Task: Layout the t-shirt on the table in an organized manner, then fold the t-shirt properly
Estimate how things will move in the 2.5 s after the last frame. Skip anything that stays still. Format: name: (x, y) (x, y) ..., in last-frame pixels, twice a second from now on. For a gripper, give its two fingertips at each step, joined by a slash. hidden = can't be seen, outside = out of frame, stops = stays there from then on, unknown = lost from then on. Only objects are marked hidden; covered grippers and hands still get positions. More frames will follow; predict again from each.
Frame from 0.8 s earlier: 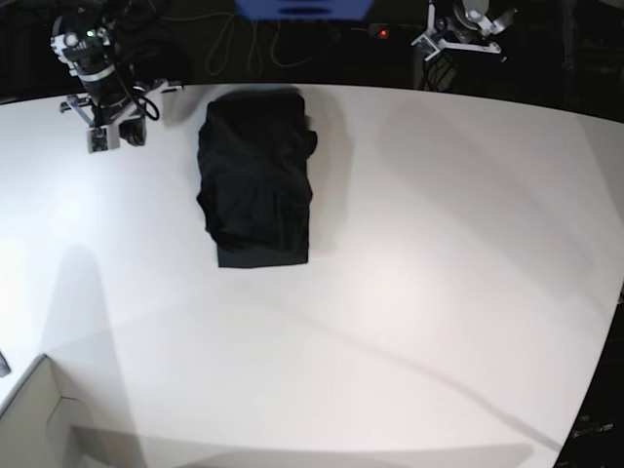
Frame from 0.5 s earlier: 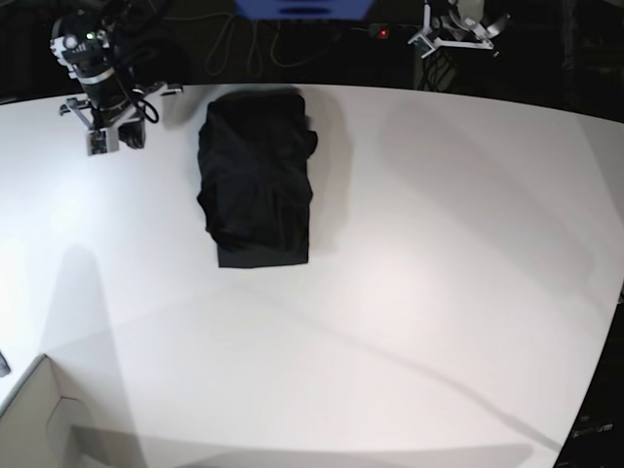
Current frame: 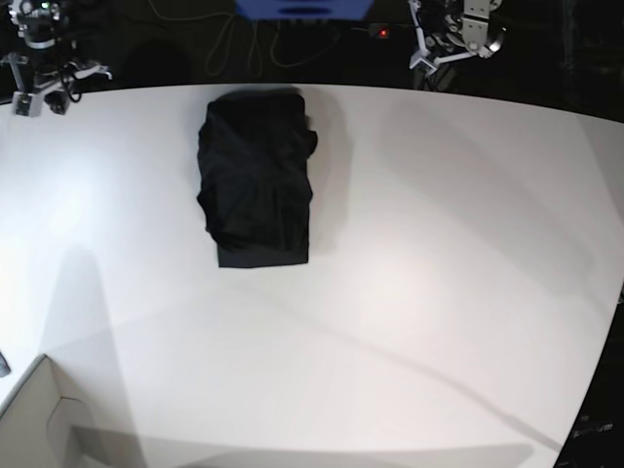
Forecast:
robot's left gripper: (424, 21)/(424, 21) (436, 30)/(436, 30) (421, 23)/(420, 23) (433, 30)/(433, 30) (454, 58)/(454, 58) (423, 51)/(423, 51)
robot's right gripper: (63, 108)/(62, 108) (82, 39)/(81, 38) (169, 16)/(168, 15) outside (184, 12)/(182, 12) (200, 17)/(199, 17)

